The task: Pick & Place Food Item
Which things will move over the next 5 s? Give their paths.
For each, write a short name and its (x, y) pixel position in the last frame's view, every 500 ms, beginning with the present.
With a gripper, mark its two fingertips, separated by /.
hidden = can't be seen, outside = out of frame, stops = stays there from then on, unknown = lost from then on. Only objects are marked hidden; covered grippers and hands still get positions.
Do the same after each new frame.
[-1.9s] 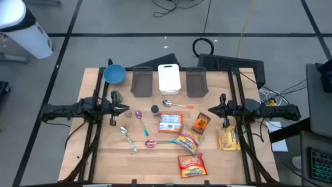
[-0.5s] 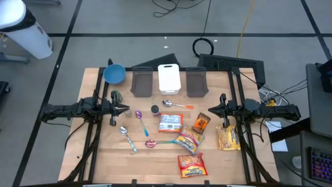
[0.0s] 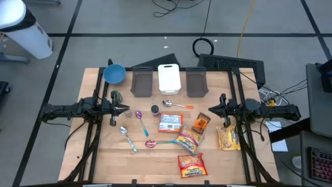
robot's left gripper: (130, 108)/(130, 109) (130, 108)/(130, 109) (126, 101)/(126, 103) (107, 87)/(106, 88) (115, 84)/(114, 84) (122, 79)/(123, 81) (134, 77)/(134, 78) (140, 82)/(140, 87) (129, 80)/(132, 85) (112, 85)/(116, 86) (113, 89)/(117, 90)
robot's right gripper: (208, 110)/(208, 110) (212, 97)/(212, 97) (213, 88)/(213, 88) (198, 86)/(198, 85) (184, 85)/(184, 85) (174, 87)/(174, 87) (174, 90)/(174, 89) (173, 95)/(173, 93) (173, 96)/(172, 90) stops

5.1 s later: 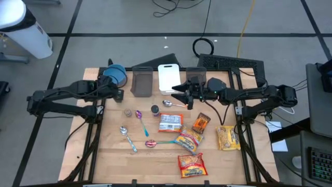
robot's left gripper: (113, 89)/(118, 90) (111, 92)/(120, 93) (107, 92)/(119, 94) (108, 92)/(119, 94) (111, 93)/(120, 95) stops

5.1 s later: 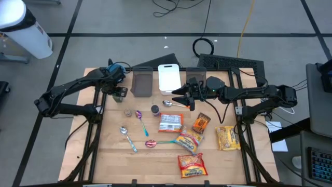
green-lidded spice jar: (117, 97) (119, 97) (117, 88) (129, 78) (149, 83) (157, 87) (159, 90) (162, 93) (165, 96) stops
robot's left gripper: (111, 94)/(118, 95) (112, 94)/(119, 96) (110, 83)/(116, 85) (125, 73)/(130, 77) (146, 76)/(150, 81) (153, 81)/(156, 87) (156, 84)/(159, 91) (160, 88)/(162, 95) (165, 89)/(166, 96) (165, 89)/(165, 97) (165, 85)/(167, 94)
robot's right gripper: (172, 99)/(172, 93) (172, 99)/(172, 93) (173, 100)/(172, 94) (171, 99)/(171, 91) (167, 97)/(168, 90) (165, 97)/(167, 90) (165, 97)/(167, 90) (166, 98)/(167, 91) (167, 103)/(166, 95) stops

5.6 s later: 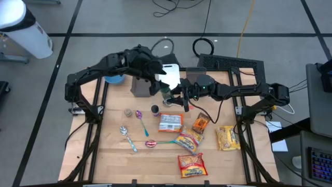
green-lidded spice jar: (167, 93) (169, 88) (172, 84) (174, 79) (175, 81) (174, 82) (172, 84) (172, 83) (172, 80) (173, 79) (174, 78)
robot's left gripper: (165, 73)/(168, 85) (161, 70)/(163, 79) (172, 78)/(173, 85) (178, 79)/(179, 87) (182, 81)/(182, 88) (182, 83)/(182, 89) (180, 84)/(180, 90) (180, 80)/(180, 86) (180, 79)/(180, 86) (180, 79)/(180, 86) (179, 80)/(179, 88)
robot's right gripper: (167, 99)/(167, 93) (171, 90)/(171, 84) (171, 89)/(171, 84) (172, 86)/(172, 80) (172, 87)/(172, 81) (172, 87)/(172, 82) (173, 91)/(171, 84) (173, 91)/(172, 84) (173, 89)/(172, 83) (173, 89)/(172, 84) (174, 86)/(173, 81)

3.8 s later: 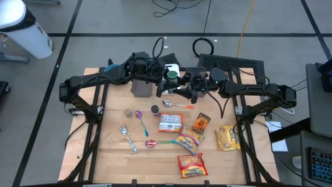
green-lidded spice jar: (172, 81) (173, 80) (173, 78) (174, 77) (174, 76) (170, 77) (168, 82) (168, 86) (172, 88) stops
robot's left gripper: (180, 79)/(180, 86) (180, 79)/(180, 86) (180, 79)/(180, 88) (179, 79)/(179, 86) (179, 79)/(179, 85) (171, 76)/(172, 82) (168, 82)/(170, 88) (169, 86)/(170, 92) (173, 89)/(174, 95) stops
robot's right gripper: (173, 90)/(172, 82) (173, 89)/(172, 84) (173, 88)/(172, 83) (175, 85)/(174, 80) (175, 86)/(174, 80) (178, 86)/(176, 79) (176, 84)/(177, 78) (176, 84)/(176, 76) (175, 86)/(174, 77) (175, 89)/(173, 79) (175, 88)/(173, 80)

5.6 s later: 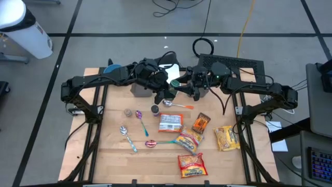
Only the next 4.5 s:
green-lidded spice jar: (173, 89) (173, 89) (172, 92) (174, 87) (176, 83) (180, 75) (184, 66) (187, 65) stops
robot's left gripper: (174, 91)/(175, 97) (174, 91)/(175, 97) (176, 89)/(177, 96) (174, 86)/(175, 94) (165, 76)/(166, 84) (158, 75)/(159, 82) (162, 74)/(163, 79) (166, 78)/(164, 82) (152, 80)/(151, 85) (149, 79)/(148, 84)
robot's right gripper: (175, 88)/(173, 82) (175, 88)/(173, 82) (175, 88)/(173, 83) (176, 84)/(175, 78) (179, 78)/(179, 73) (182, 72)/(183, 67) (185, 64)/(187, 59) (188, 60)/(191, 55) (186, 63)/(190, 59) (189, 63)/(193, 60)

